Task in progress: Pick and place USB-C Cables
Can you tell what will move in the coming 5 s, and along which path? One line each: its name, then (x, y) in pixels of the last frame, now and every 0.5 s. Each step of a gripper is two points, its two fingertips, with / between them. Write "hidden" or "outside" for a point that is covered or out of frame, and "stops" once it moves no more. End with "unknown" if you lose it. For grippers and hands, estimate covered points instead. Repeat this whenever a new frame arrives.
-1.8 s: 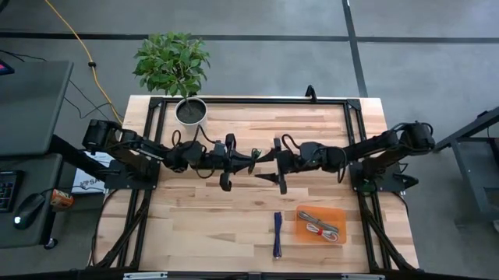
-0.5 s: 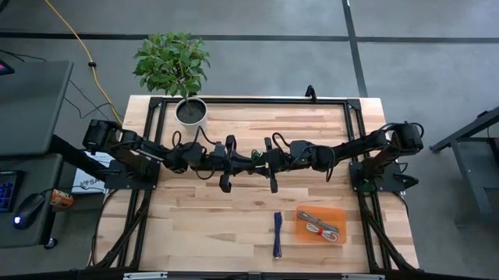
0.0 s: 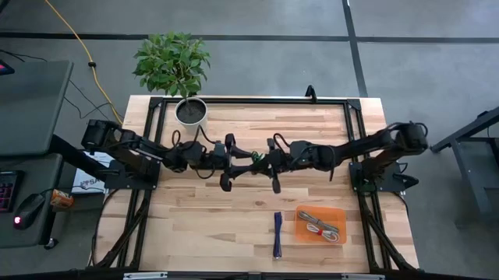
green coiled cable: (256, 161) (295, 152) (308, 151) (309, 152) (309, 152) (309, 152) (308, 156) (306, 173) (310, 197) (315, 215) (315, 222)
robot's left gripper: (256, 156)/(255, 167) (248, 151)/(247, 164) (245, 147)/(245, 159) (245, 147)/(245, 159) (244, 154)/(244, 155) (217, 143)/(217, 143) stops
robot's right gripper: (249, 169)/(249, 169) (288, 156)/(288, 156) (299, 157)/(299, 156) (299, 157)/(299, 156) (299, 158)/(299, 157) (299, 158)/(299, 158) (299, 159)/(299, 159) (299, 178)/(299, 178) (321, 208)/(321, 207) (324, 228)/(324, 228) (322, 228)/(322, 228)

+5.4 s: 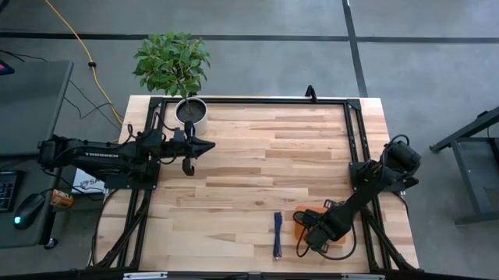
robot's left gripper: (215, 145)/(215, 145) (215, 145)/(215, 145) (215, 145)/(215, 145) (215, 145)/(215, 145) (215, 145)/(215, 145) (214, 143)/(214, 143) (215, 149)/(215, 149) (253, 182)/(251, 190) (279, 220)/(272, 230) (282, 231)/(274, 240) (284, 228)/(276, 236)
robot's right gripper: (322, 229)/(322, 228) (321, 229)/(323, 224) (324, 231)/(327, 218) (310, 204)/(313, 190) (284, 179)/(285, 166) (283, 169)/(282, 154) stops

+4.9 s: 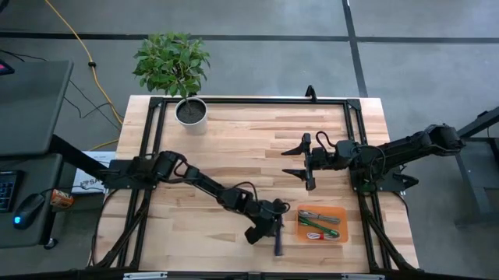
purple coiled cable: (278, 234) (284, 232) (286, 227) (286, 223) (280, 223) (274, 222) (274, 222) (277, 220) (272, 209) (254, 179) (244, 154)
robot's left gripper: (282, 229)/(274, 237) (285, 228)/(278, 235) (287, 219)/(286, 220) (284, 220)/(284, 220) (268, 219)/(268, 219) (276, 220)/(275, 222) (279, 219)/(272, 227) (278, 215)/(272, 222) (271, 207)/(271, 207) (249, 180)/(249, 180) (242, 155)/(242, 155)

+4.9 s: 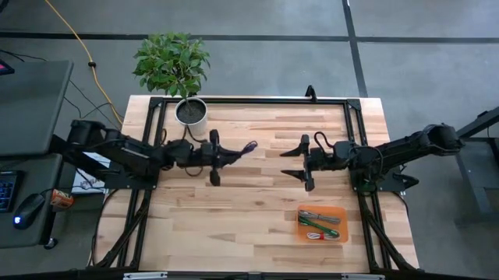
purple coiled cable: (241, 153) (258, 158) (266, 164) (267, 164) (274, 164) (286, 165) (290, 175) (302, 187) hidden hidden hidden
robot's left gripper: (241, 156)/(241, 156) (255, 160)/(255, 160) (265, 169)/(265, 169) (265, 168)/(265, 169) (260, 162)/(260, 172) (227, 147)/(228, 158) (222, 146)/(223, 158) stops
robot's right gripper: (281, 170)/(280, 156) (272, 163)/(272, 149) (262, 167)/(262, 154) (262, 160)/(262, 157) (266, 154)/(266, 153) (282, 163)/(282, 163) (283, 169)/(283, 169) (306, 200)/(306, 200) (317, 219)/(317, 218) (319, 223)/(319, 221) (312, 221)/(313, 217)

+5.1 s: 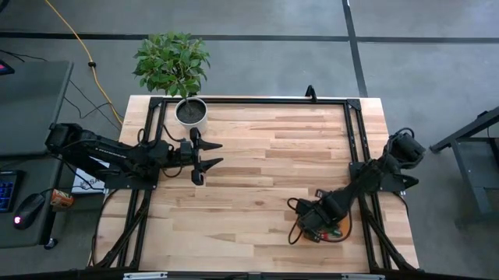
robot's left gripper: (223, 147)/(224, 158) (223, 147)/(224, 158) (223, 147)/(224, 159) (223, 147)/(224, 159) (223, 145)/(224, 156) (224, 149)/(224, 150) (201, 142)/(201, 142) (186, 142)/(186, 142) stops
robot's right gripper: (310, 221)/(312, 216) (321, 220)/(323, 211) (309, 207)/(310, 196) (290, 179)/(290, 172) (288, 156)/(288, 149) stops

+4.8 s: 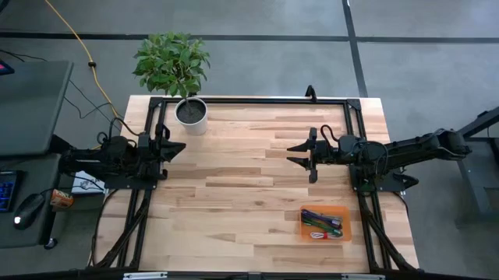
robot's left gripper: (186, 145)/(186, 145) (188, 149)/(188, 149) (196, 156)/(196, 156) stops
robot's right gripper: (287, 157)/(287, 150) (287, 157)/(287, 150) (287, 158)/(287, 151) (287, 158)/(287, 151) (299, 147)/(299, 147) (310, 154)/(310, 154) (314, 151)/(314, 151) (311, 156)/(311, 156) stops

